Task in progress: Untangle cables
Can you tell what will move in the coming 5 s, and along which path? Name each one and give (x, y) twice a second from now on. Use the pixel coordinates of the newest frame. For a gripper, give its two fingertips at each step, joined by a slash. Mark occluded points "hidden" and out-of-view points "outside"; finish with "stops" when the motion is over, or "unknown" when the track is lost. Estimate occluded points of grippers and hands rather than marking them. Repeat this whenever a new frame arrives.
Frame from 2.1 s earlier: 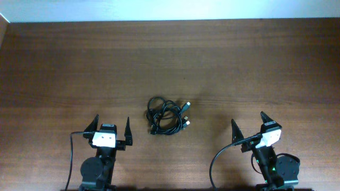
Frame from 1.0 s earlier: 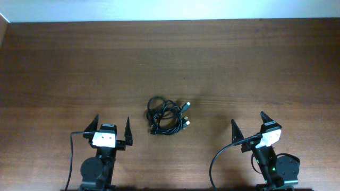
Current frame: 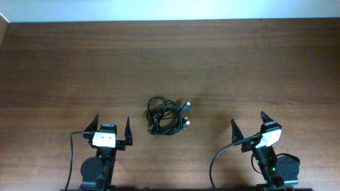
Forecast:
robot's left gripper: (99, 115)/(128, 118) (99, 115)/(128, 118) (99, 117)/(128, 118) (101, 120)/(129, 123) (108, 119)/(136, 126) (111, 115)/(138, 119) (125, 112)/(149, 116) (144, 113)/(166, 119) (139, 118)/(164, 117) (137, 122)/(161, 117) (136, 129)/(159, 124)

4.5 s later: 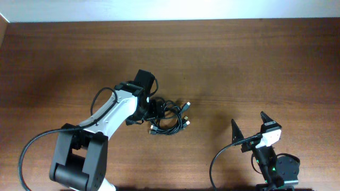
tangled black cable bundle: (166, 117) (164, 117) (162, 118) (160, 118) (169, 118) (177, 117) (182, 122) (185, 134) (192, 142) (188, 135) (177, 121)
robot's left gripper: (137, 122)/(161, 117) (136, 129)/(159, 124) (137, 123)/(158, 118) (144, 124)/(148, 123) (152, 126)/(153, 126) (169, 118)/(170, 118) (167, 125)/(168, 125) (174, 132)/(175, 133) (182, 133)/(182, 134) (162, 123)/(163, 123) (148, 106)/(149, 107)
robot's right gripper: (233, 120)/(259, 112) (233, 119)/(259, 112) (233, 120)/(259, 112) (233, 119)/(259, 112) (233, 120)/(259, 112) (233, 120)/(259, 112) (233, 118)/(258, 110) (238, 147)/(262, 138) (226, 154)/(246, 140) (224, 156)/(243, 141) (217, 141)/(234, 135)

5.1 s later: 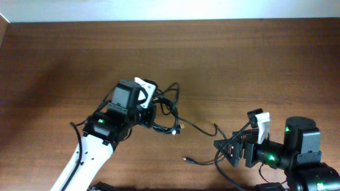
tangled black cable bundle: (174, 118) (186, 126) (199, 134) (209, 143) (213, 153) (213, 151) (214, 150) (222, 133) (217, 133) (211, 137) (209, 137)
robot's left gripper: (151, 106)/(152, 107) (165, 113)/(166, 114) (185, 124)/(185, 126) (199, 118)/(199, 120) (207, 129)/(207, 130) (209, 124)/(209, 126) (210, 123)/(209, 128) (202, 109)/(205, 141) (184, 103)/(200, 120) (192, 113)/(200, 127) (188, 112)/(196, 122)
robot's right gripper: (215, 143)/(231, 135) (216, 145)/(235, 128) (213, 141)/(230, 118) (212, 143)/(226, 119) (213, 139)/(225, 118) (217, 134)/(218, 132) (218, 133)/(218, 133) (230, 114)/(230, 114) (223, 115)/(223, 115) (217, 121)/(217, 121) (214, 126)/(214, 126)

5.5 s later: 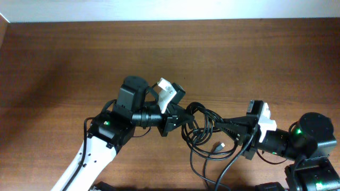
tangled black cable bundle: (207, 135) (209, 129) (207, 129) (221, 126) (248, 118) (219, 110) (193, 113) (191, 131) (195, 136) (195, 138) (195, 139)
robot's left gripper: (192, 116)/(192, 117) (189, 112)/(189, 113) (190, 117)/(191, 117) (180, 115)/(180, 115) (169, 110)/(169, 110) (163, 105)/(172, 113) (154, 103)/(164, 119) (158, 99)/(163, 129) (175, 108)/(174, 141) (188, 111)/(183, 142) (192, 117)/(187, 139)
robot's right gripper: (215, 121)/(215, 121) (233, 110)/(233, 110) (241, 111)/(241, 111) (240, 114)/(240, 114) (267, 110)/(267, 110) (235, 101)/(235, 101) (213, 106)/(213, 106) (210, 116)/(210, 116) (210, 121)/(210, 121) stops

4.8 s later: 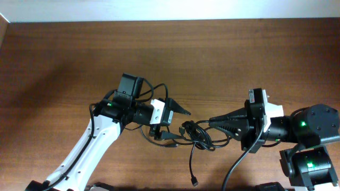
tangled black cable bundle: (194, 138) (195, 140) (191, 140) (188, 134) (182, 118) (184, 104) (198, 117) (201, 116) (201, 109) (208, 108) (213, 112)
robot's left gripper: (190, 115)/(185, 138) (196, 129)/(193, 139) (194, 133)/(194, 134) (187, 126)/(187, 126) (174, 113)/(174, 113) (176, 101)/(176, 101) (199, 117)/(199, 117) (193, 112)/(193, 113) (190, 105)/(190, 105) (198, 101)/(198, 102) (210, 111)/(210, 112)
robot's right gripper: (210, 122)/(210, 122) (210, 122)/(210, 122) (208, 116)/(208, 116) (205, 101)/(212, 95) (229, 97)/(236, 94) (216, 111)/(219, 103) (216, 98)/(226, 92) (232, 93)/(247, 94) (236, 99)/(245, 94) (233, 115)/(238, 103) (241, 104)/(255, 100)

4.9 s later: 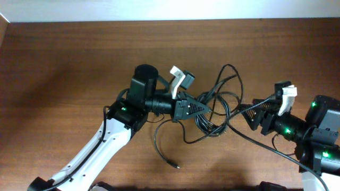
tangled black cable bundle: (212, 111) (214, 113) (215, 118) (218, 120) (223, 119) (215, 119) (208, 119) (201, 119) (200, 117) (210, 115) (217, 113)
robot's left gripper: (207, 108)/(207, 108) (207, 109)/(207, 109) (209, 113)/(209, 113) (214, 118)/(215, 118) (222, 117)/(222, 117) (205, 114)/(206, 115) (194, 111)/(194, 111) (190, 120)/(191, 121) (191, 101)/(191, 102) (203, 109)/(204, 109) (212, 112)/(213, 113)
robot's right gripper: (239, 106)/(252, 101) (240, 109)/(254, 106) (236, 113)/(248, 106) (237, 108)/(250, 104) (240, 107)/(254, 104) (251, 103)/(266, 104) (253, 102)/(268, 102) (249, 98)/(263, 98) (243, 99)/(248, 101) (231, 104)/(234, 104) (232, 103)/(233, 103)

